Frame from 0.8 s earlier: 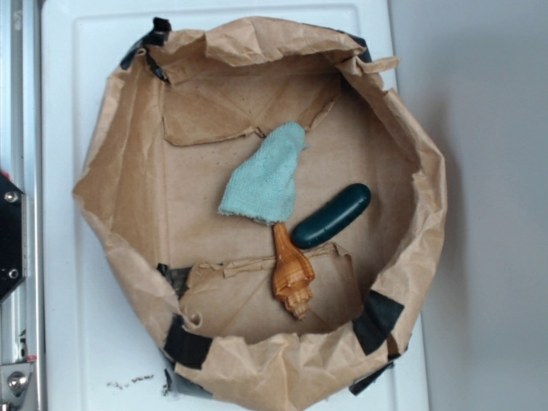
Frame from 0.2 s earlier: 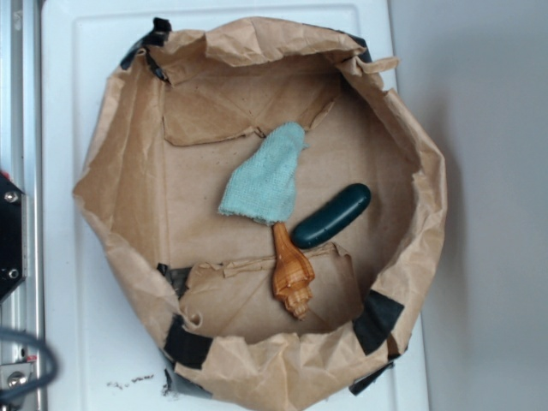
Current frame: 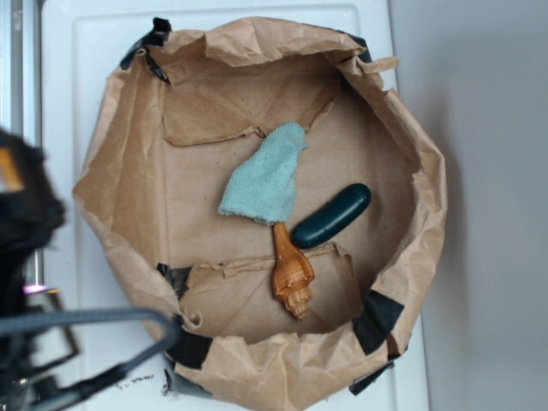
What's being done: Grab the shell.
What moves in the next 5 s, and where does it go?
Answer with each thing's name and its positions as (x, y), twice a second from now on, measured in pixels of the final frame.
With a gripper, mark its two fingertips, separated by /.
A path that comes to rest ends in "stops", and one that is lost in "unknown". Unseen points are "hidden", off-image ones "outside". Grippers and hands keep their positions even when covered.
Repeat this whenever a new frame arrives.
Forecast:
light teal cloth: (265, 178) hidden hidden hidden (265, 178) (265, 178) (265, 178) (265, 178) (265, 178) (260, 175) (254, 172)
robot's right gripper: (7, 193)/(46, 325) (141, 216)/(219, 314) (242, 217)/(302, 305) (244, 217)/(303, 306) (280, 212)/(333, 286) (261, 213)/(311, 281) (254, 223)/(309, 288) (253, 229)/(318, 283) (250, 262)/(320, 305) (258, 271)/(325, 308) (281, 294)/(345, 330)

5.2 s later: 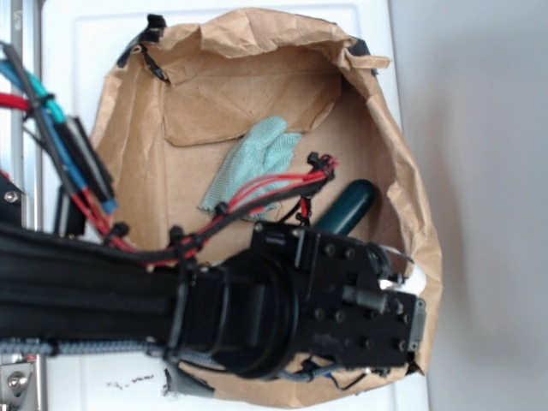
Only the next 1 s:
robot's right gripper: (288, 298)/(344, 329) (294, 293)/(343, 320) (314, 245)/(370, 277)

